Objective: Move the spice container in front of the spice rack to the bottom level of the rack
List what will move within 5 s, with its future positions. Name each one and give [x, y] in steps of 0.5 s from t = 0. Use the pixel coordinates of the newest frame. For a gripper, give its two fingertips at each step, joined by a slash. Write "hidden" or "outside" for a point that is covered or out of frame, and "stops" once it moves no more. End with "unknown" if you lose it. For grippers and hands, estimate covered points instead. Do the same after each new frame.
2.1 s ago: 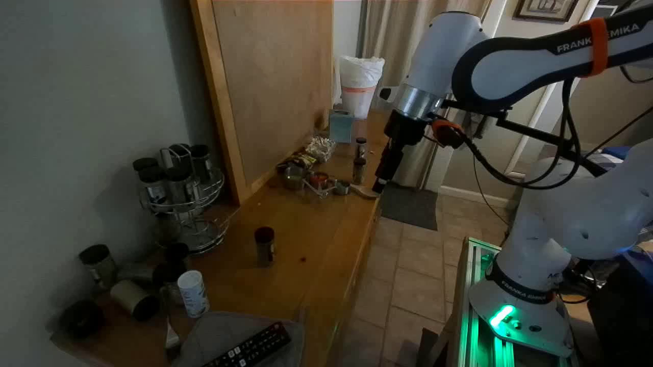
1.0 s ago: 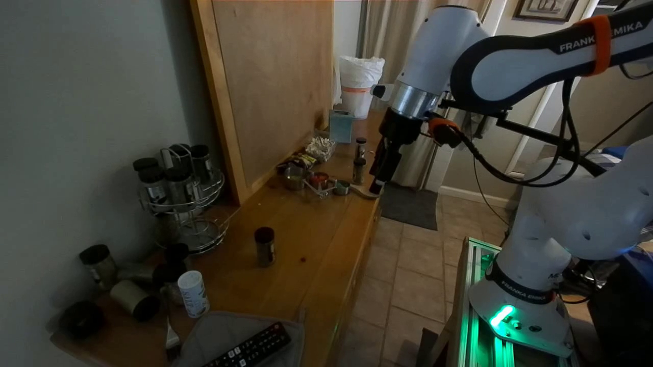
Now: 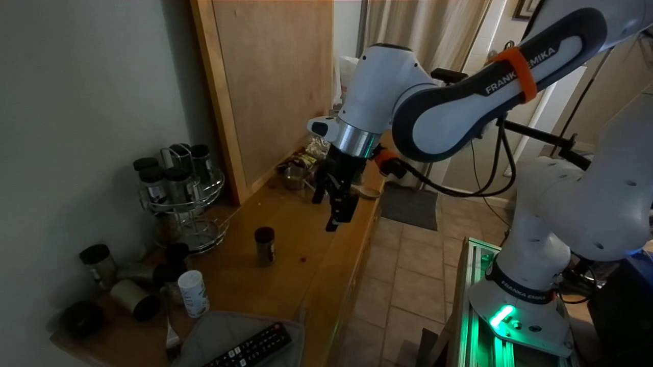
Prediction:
spice jar with black lid: [265, 247] [265, 247] [265, 247] [265, 247] [265, 247] [265, 247] [265, 247] [265, 247] [265, 247] [265, 248] [258, 230]
gripper: [316, 203]/[329, 229] [313, 203]/[327, 228] [307, 204]/[321, 230] [294, 212]/[308, 239] [289, 212]/[303, 238] [286, 210]/[299, 234] [282, 229]/[293, 252] [273, 231]/[282, 255] [264, 234]/[272, 254] [263, 243]/[267, 255] [257, 227]/[261, 240]

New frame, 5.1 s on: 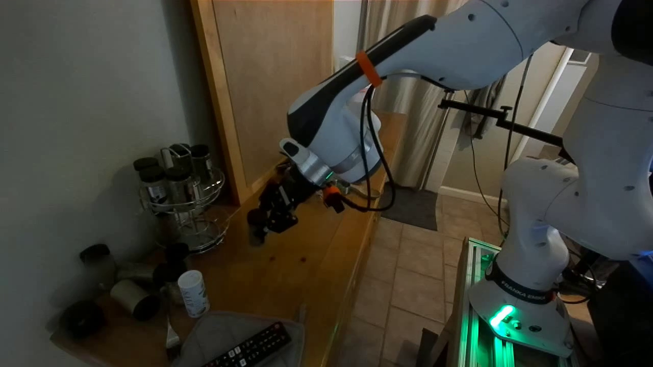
spice jar with black lid: [257, 227] [244, 211] [243, 210] [239, 211] [234, 213] [226, 207] [224, 209] [223, 210] stops
gripper: [254, 223]/[259, 236] [239, 205]/[245, 219] [240, 206]/[245, 220] [231, 201]/[234, 214] [231, 209]/[234, 222] [224, 201]/[226, 213] [222, 202]/[225, 215] [220, 207]/[222, 220] [218, 206]/[220, 219] [218, 208]/[220, 221] [218, 212]/[221, 224]

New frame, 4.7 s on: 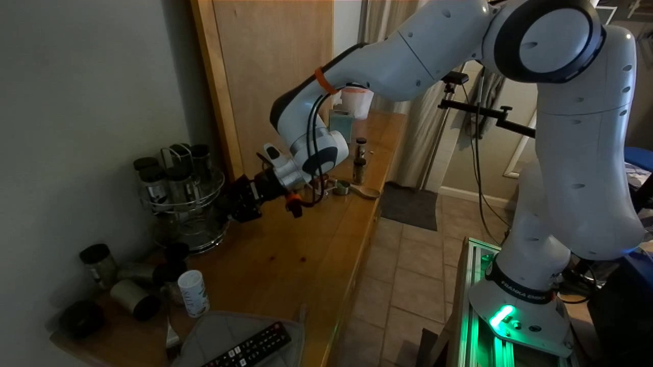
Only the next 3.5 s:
gripper: [218, 210]/[221, 223] [218, 212]/[222, 224] [217, 213]/[221, 224] [216, 216]/[220, 226] [217, 210]/[227, 229] [217, 205]/[227, 225] [237, 206]/[246, 225] [284, 203]/[290, 222]

